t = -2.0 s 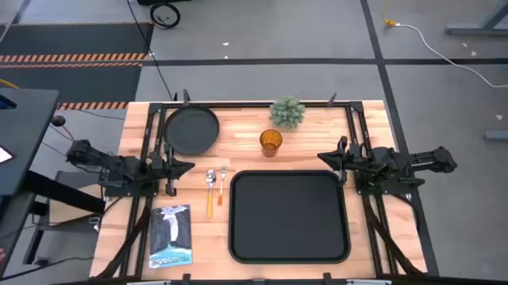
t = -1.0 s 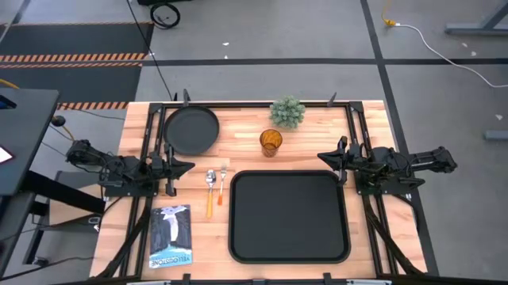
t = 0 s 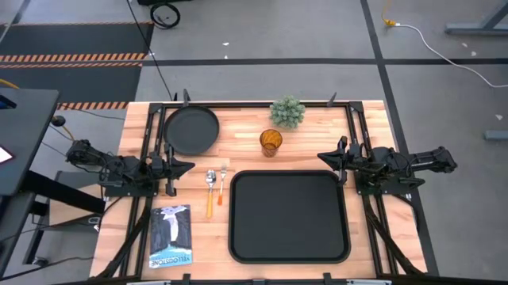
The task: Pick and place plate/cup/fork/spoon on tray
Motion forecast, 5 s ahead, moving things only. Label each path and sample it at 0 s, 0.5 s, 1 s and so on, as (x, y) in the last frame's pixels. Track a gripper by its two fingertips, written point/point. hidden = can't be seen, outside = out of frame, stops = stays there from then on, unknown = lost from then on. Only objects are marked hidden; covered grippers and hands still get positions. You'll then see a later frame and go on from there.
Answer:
robot's left gripper: (194, 165)/(194, 165) (194, 164)/(193, 164) (193, 162)/(193, 162) (187, 151)/(187, 152) (184, 149)/(184, 149) (184, 154)/(184, 157) stops
robot's right gripper: (318, 155)/(318, 154) (320, 150)/(320, 149) (331, 130)/(331, 129) (335, 122)/(335, 121) (318, 119)/(318, 119) (300, 120)/(300, 120) (289, 124)/(289, 124) (283, 120)/(284, 119) (278, 121)/(280, 117) (270, 117)/(272, 112) (270, 125)/(272, 120)

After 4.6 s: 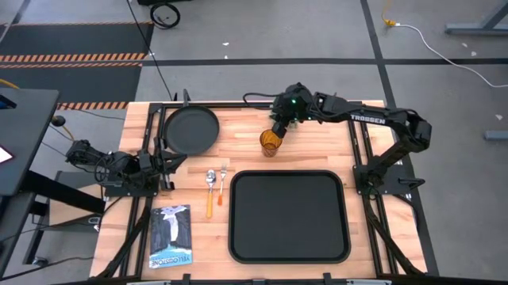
amber plastic cup: (271, 142) (271, 142) (271, 142) (271, 142) (271, 142) (271, 142) (273, 144) (275, 144) (280, 142) (288, 144) (295, 148)
robot's right gripper: (270, 117)/(272, 112) (270, 128)/(271, 123) (269, 134)/(271, 125) (270, 134)/(272, 126) (272, 136)/(274, 129) (275, 137)/(277, 132) (277, 136)/(278, 134) (278, 134)/(278, 134) (282, 132)/(282, 132) (290, 133)/(290, 132) (298, 138)/(298, 138)

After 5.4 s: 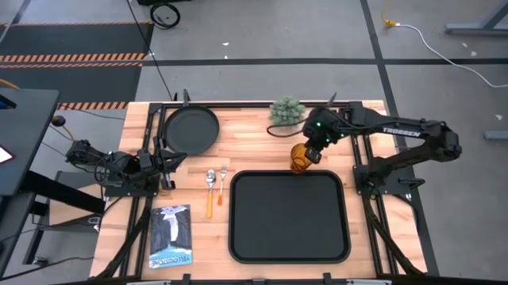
amber plastic cup: (301, 158) (311, 172) (321, 180) (329, 182) stops
robot's left gripper: (186, 153)/(186, 155) (186, 153)/(186, 155) (186, 153)/(186, 155) (186, 153)/(186, 155) (186, 153)/(186, 155) (186, 153)/(186, 155) (186, 154)/(186, 155) (189, 151)/(189, 153) (195, 152)/(197, 157) (200, 159)/(201, 161) (205, 166)/(206, 167)
robot's right gripper: (305, 147)/(305, 146) (316, 161)/(316, 161) (327, 169)/(327, 168) (333, 171)/(333, 170) (332, 172)/(332, 172) (335, 175)/(337, 172) (330, 168)/(332, 163) (304, 151)/(307, 147) (278, 144)/(280, 140) (260, 146)/(261, 141) (267, 150)/(268, 144)

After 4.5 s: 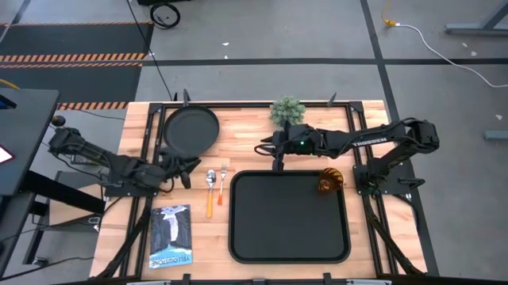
robot's left gripper: (200, 159)/(201, 161) (205, 166)/(206, 167) (212, 174)/(214, 175) (219, 179)/(221, 180) (217, 180)/(223, 182) (219, 183)/(225, 186) stops
robot's right gripper: (260, 146)/(261, 141) (267, 150)/(268, 144) (273, 158)/(273, 152) stops

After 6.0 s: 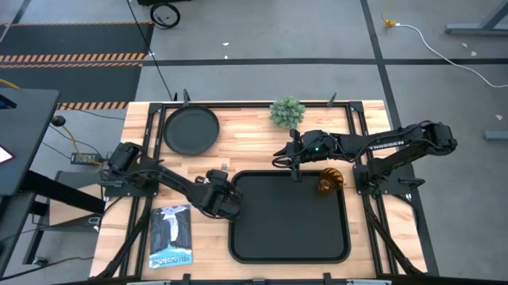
robot's left gripper: (225, 182)/(228, 183) (222, 184)/(227, 185) (208, 172)/(213, 175) (196, 156)/(198, 157) (185, 150)/(187, 151) (187, 132)/(189, 133) (185, 119)/(189, 119) (178, 110)/(184, 112) (174, 108)/(181, 110) (176, 111)/(183, 112) (200, 123)/(205, 128)

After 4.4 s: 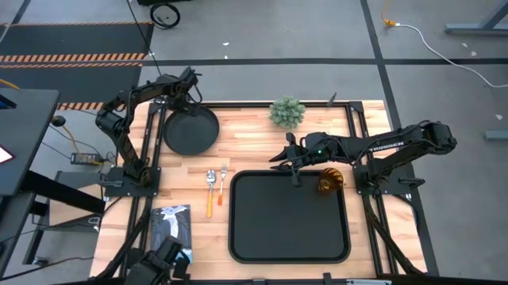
round black plate: (191, 130) (191, 130) (195, 131) (199, 133) (202, 135) (202, 135) (202, 135) (202, 135) (204, 135) (206, 136) (209, 134)
robot's left gripper: (175, 110)/(181, 112) (196, 120)/(201, 124) (211, 133)/(215, 137) (222, 133)/(226, 138) (217, 130)/(221, 135) (198, 123)/(202, 126) (182, 118)/(187, 120) (178, 117)/(184, 118) (182, 120)/(187, 122) (184, 123)/(188, 124) (187, 123)/(187, 123)

